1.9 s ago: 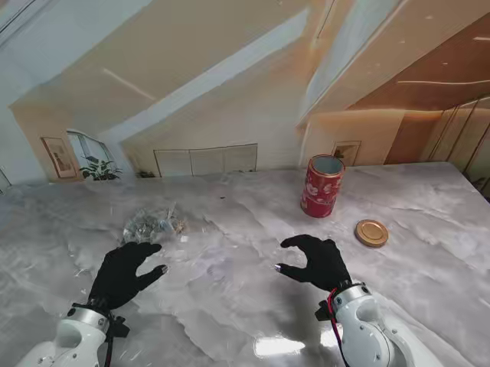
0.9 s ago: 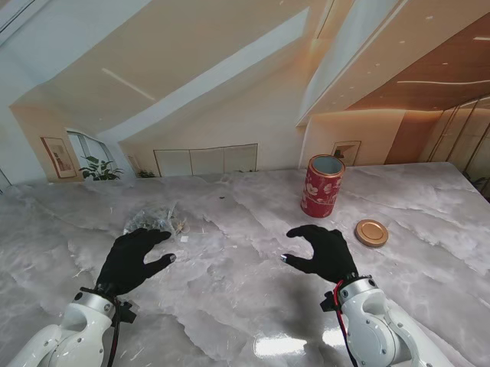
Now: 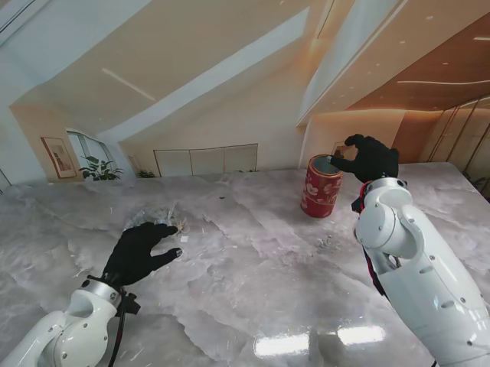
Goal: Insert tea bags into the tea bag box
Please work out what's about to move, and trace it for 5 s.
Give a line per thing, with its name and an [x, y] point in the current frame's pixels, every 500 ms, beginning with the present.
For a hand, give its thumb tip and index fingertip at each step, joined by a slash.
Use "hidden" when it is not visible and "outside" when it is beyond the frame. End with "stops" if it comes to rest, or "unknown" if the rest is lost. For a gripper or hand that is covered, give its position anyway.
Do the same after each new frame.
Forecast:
red floral tea tin: [322, 186] [322, 186] [322, 186] [322, 186] [322, 186] [321, 186] [321, 187] [321, 188] [317, 173] [300, 177] [272, 189]
right hand: [328, 159]/[346, 143] [334, 144]/[354, 141] [332, 153]/[350, 149] [332, 159]/[349, 154] [332, 162]/[347, 158] [331, 164]/[345, 160] [331, 165]/[343, 162] [331, 166]/[341, 164] [330, 153]/[338, 153] [315, 157]/[322, 158] [287, 170]/[293, 169]

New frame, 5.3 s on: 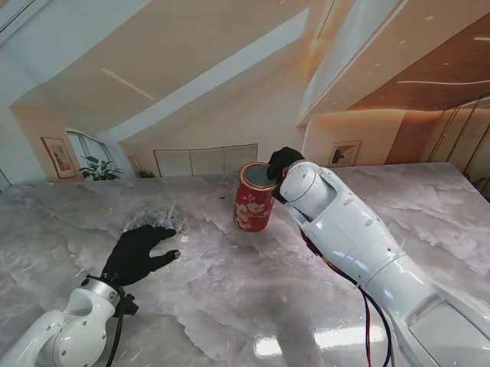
red floral tea tin: [255, 196] [251, 204] [247, 210] stops
left hand: [178, 254]/[175, 232] [178, 254]/[174, 233] [178, 255]/[174, 233] [178, 255]/[174, 233] [178, 254]/[174, 233] [180, 251]/[176, 229] [184, 247]/[181, 223] [186, 233]/[180, 203] [185, 218]/[177, 185] [183, 222]/[176, 190] [177, 217]/[173, 197]
right hand: [269, 177]/[276, 176] [263, 184]/[270, 183] [257, 191]/[265, 189] [250, 189]/[262, 183] [244, 180]/[258, 171] [254, 175]/[267, 162] [279, 210]/[288, 183] [289, 242]/[297, 210] [295, 260]/[304, 227] [296, 261]/[305, 228] [298, 263]/[306, 230]

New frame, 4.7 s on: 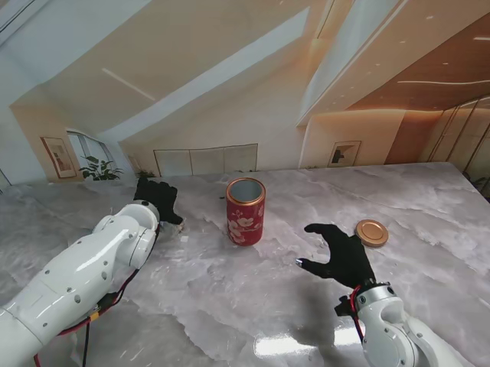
clear plastic bag of tea bags: [155, 227] [155, 227] [157, 226] [162, 215] [165, 211] [167, 209] [177, 207] [181, 206] [183, 206] stops
left hand: [182, 222]/[175, 191] [172, 214]/[172, 201] [166, 211]/[169, 199] [157, 196]/[161, 186] [160, 193]/[165, 184] [166, 191]/[171, 181] [176, 189]/[180, 179] [180, 187]/[183, 177] [182, 185]/[186, 175] stops
right hand: [297, 261]/[305, 229] [299, 264]/[307, 231] [300, 265]/[309, 232] [305, 257]/[313, 224] [290, 242]/[291, 208] [257, 239]/[248, 205] [230, 223]/[218, 201] [211, 214]/[199, 198] [201, 213]/[187, 202] [200, 208]/[189, 196] [200, 208]/[188, 192]

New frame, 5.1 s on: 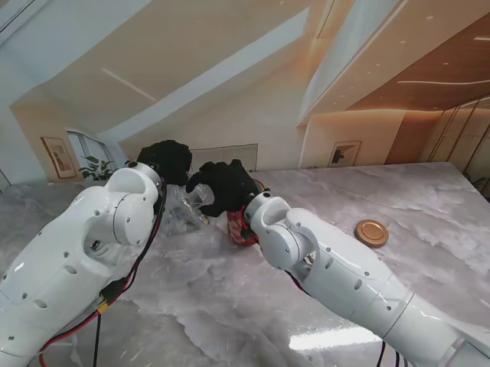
clear plastic bag of tea bags: [186, 206] [188, 203] [189, 201] [189, 201] [191, 204] [193, 206] [193, 206] [195, 207] stops
right hand: [200, 209]/[188, 191] [207, 214]/[190, 190] [210, 211]/[197, 194] [207, 206]/[200, 197] [202, 202]/[198, 192] [200, 200]/[198, 191] [198, 198]/[199, 191] [195, 196]/[198, 189] [196, 195]/[200, 189] [197, 195]/[202, 190] [198, 190]/[203, 184]

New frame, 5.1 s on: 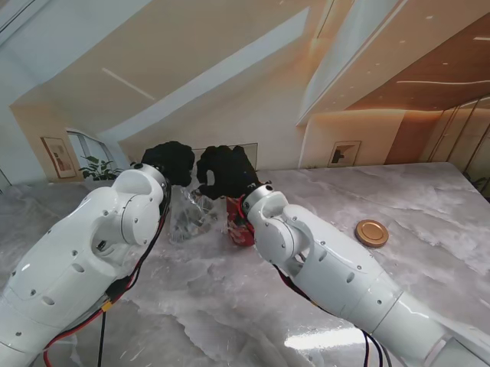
clear plastic bag of tea bags: [195, 209] [193, 208] [188, 207] [182, 206] [178, 205] stops
tea bag with string and tag: [196, 194] [196, 190] [200, 185] [218, 171] [243, 162] [254, 167] [247, 167] hidden hidden hidden hidden
left hand: [187, 184]/[191, 174] [184, 183]/[187, 173] [181, 183]/[184, 173] [177, 183]/[180, 173] [173, 183]/[176, 174] [173, 183]/[176, 174] [173, 184]/[176, 174] [172, 185]/[175, 175] [171, 186]/[174, 176] [173, 186]/[176, 176] [176, 184]/[179, 174]
right hand: [198, 189]/[203, 183] [199, 184]/[204, 179] [204, 180]/[209, 172] [222, 165]/[227, 158] [247, 158]/[252, 151] [256, 166]/[261, 159] [250, 166]/[254, 160] [249, 173]/[251, 164] [248, 181]/[247, 168] [241, 181]/[236, 164] [220, 183]/[211, 163]

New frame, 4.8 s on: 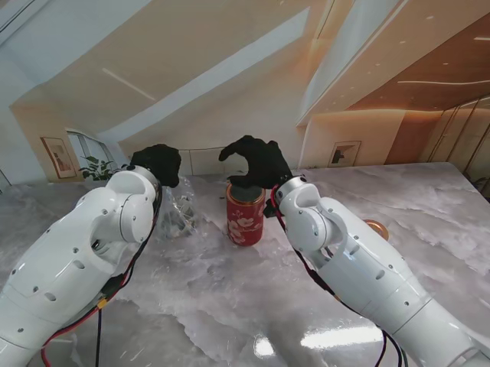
left hand: [175, 185]/[178, 175] [178, 182]/[181, 172] [178, 179]/[181, 169] [178, 178]/[181, 168] [178, 178]/[181, 169] [178, 176]/[181, 166] [177, 175]/[180, 165] stops
right hand: [228, 179]/[220, 159] [204, 190]/[193, 171] [192, 204]/[181, 187] [192, 204]/[181, 189] [194, 202]/[183, 189] [197, 204]/[186, 190] [202, 203]/[191, 190] [200, 201]/[192, 190] [200, 200]/[193, 191] [199, 198]/[194, 189] [198, 196]/[195, 187]

